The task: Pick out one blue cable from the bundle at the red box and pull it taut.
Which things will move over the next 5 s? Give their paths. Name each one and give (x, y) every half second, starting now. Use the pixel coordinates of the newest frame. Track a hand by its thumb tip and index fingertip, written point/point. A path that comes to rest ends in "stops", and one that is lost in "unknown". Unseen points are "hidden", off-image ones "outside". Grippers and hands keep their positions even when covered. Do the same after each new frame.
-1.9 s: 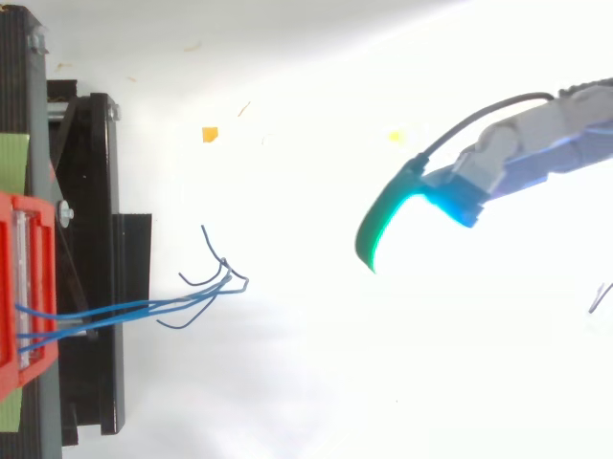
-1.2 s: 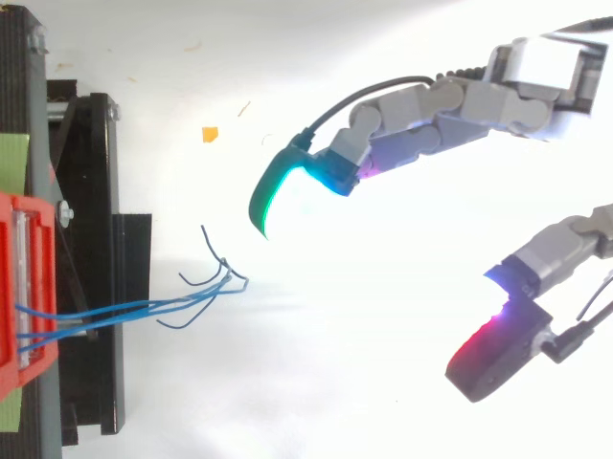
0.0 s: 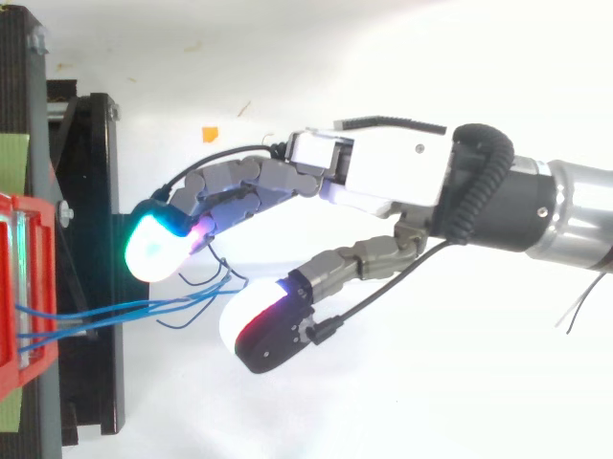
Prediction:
blue cable: (149, 302) (149, 302) (150, 303) (151, 304) (152, 300) (155, 296) (157, 296) (155, 277) (154, 276) (155, 279) (161, 296)
blue cable: (144, 312) (144, 312) (144, 313) (144, 314) (146, 311) (147, 309) (147, 309) (146, 296) (146, 293) (146, 294) (152, 309)
blue cable: (146, 309) (146, 309) (146, 310) (146, 312) (146, 309) (147, 307) (147, 308) (146, 291) (146, 289) (146, 292) (149, 307)
robot hand with glowing fingertips: (233, 349)/(148, 273) (223, 365)/(150, 310) (208, 374)/(150, 338) (195, 370)/(153, 348) (193, 358)/(164, 348) (188, 334)/(170, 348) (176, 337)/(170, 351) (176, 327)/(163, 322) (176, 325)/(159, 312) (175, 316)/(162, 313) (166, 332)/(154, 334)

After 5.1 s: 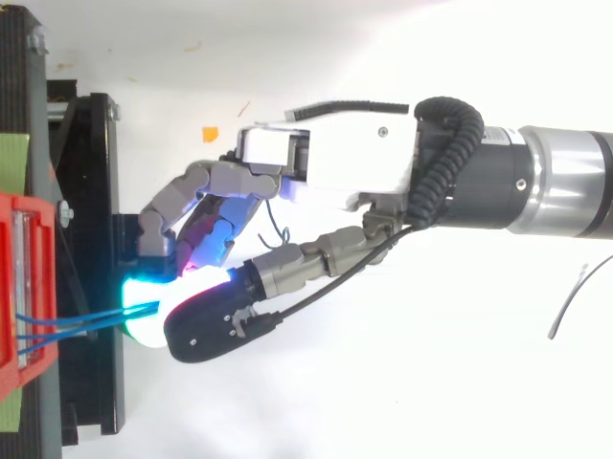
blue cable: (163, 300) (163, 309) (165, 320) (165, 322) (165, 323) (165, 323) (165, 321) (165, 319) (165, 321) (165, 328) (165, 328)
blue cable: (153, 313) (153, 319) (155, 335) (157, 338) (157, 339) (157, 342) (157, 349) (157, 356) (157, 365) (159, 378) (159, 370)
blue cable: (149, 311) (149, 317) (151, 330) (151, 333) (151, 335) (151, 336) (151, 338) (151, 340) (152, 346) (153, 356) (152, 356)
robot hand with glowing fingertips: (164, 337)/(151, 339) (166, 346)/(151, 348) (179, 366)/(153, 360) (180, 378)/(153, 364) (186, 387)/(157, 367) (189, 392)/(160, 368) (187, 393)/(163, 369) (186, 394)/(165, 369) (192, 401)/(164, 371) (211, 416)/(156, 376) (202, 406)/(149, 373)

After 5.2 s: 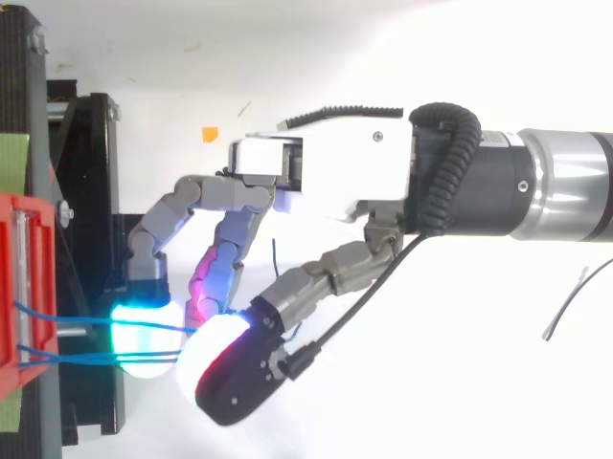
blue cable: (159, 361) (159, 359) (159, 376) (159, 391) (160, 381) stops
blue cable: (151, 354) (151, 353) (151, 367) (150, 383) (145, 376) (140, 367) (136, 367) stops
robot hand with glowing fingertips: (192, 395)/(146, 370) (175, 384)/(150, 370) (194, 405)/(161, 375) (202, 407)/(163, 377) (178, 377)/(156, 374) (156, 358)/(155, 373) (164, 374)/(155, 371) (158, 347)/(156, 371) (154, 342)/(157, 371) (150, 350)/(159, 371) (156, 360)/(159, 374)

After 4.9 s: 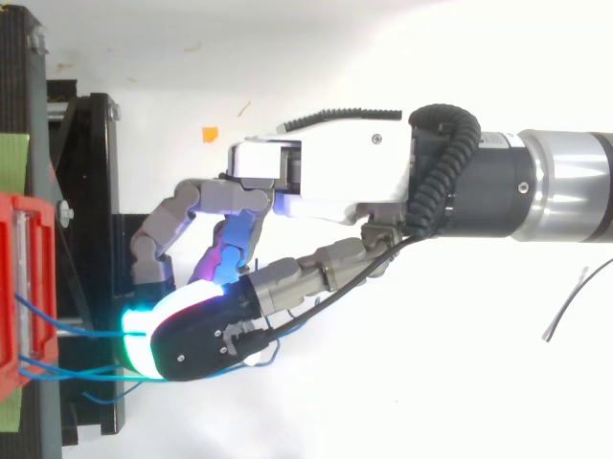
blue cable: (163, 335) (163, 336) (163, 337) (162, 348) (161, 360) (162, 365) (165, 360) (171, 361) (186, 362) (203, 353) (205, 355)
blue cable: (161, 380) (161, 380) (161, 381) (162, 397) (164, 413) (165, 418) (166, 406) (167, 401) (166, 404) (161, 400) (159, 399)
robot hand with glowing fingertips: (151, 355)/(159, 374) (172, 381)/(157, 373) (164, 376)/(157, 373) (171, 388)/(161, 389) (178, 401)/(166, 405) (188, 404)/(174, 411) (201, 394)/(187, 400) (234, 392)/(221, 393) (277, 394)/(265, 389) (290, 388)/(274, 384) (290, 390)/(274, 386)

